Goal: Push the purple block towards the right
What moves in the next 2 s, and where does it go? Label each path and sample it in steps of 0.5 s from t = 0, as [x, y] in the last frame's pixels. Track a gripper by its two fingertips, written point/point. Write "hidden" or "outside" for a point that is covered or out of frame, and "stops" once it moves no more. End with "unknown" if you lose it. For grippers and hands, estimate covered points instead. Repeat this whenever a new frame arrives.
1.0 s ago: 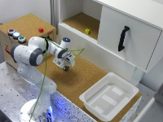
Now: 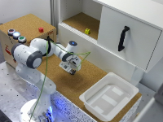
dark purple block: [73, 72] [75, 74] [78, 76] stops
robot gripper: [71, 73]/[72, 73] [73, 75]/[74, 75] [76, 77]/[77, 77] [75, 75]/[76, 76] [74, 73]/[75, 73]

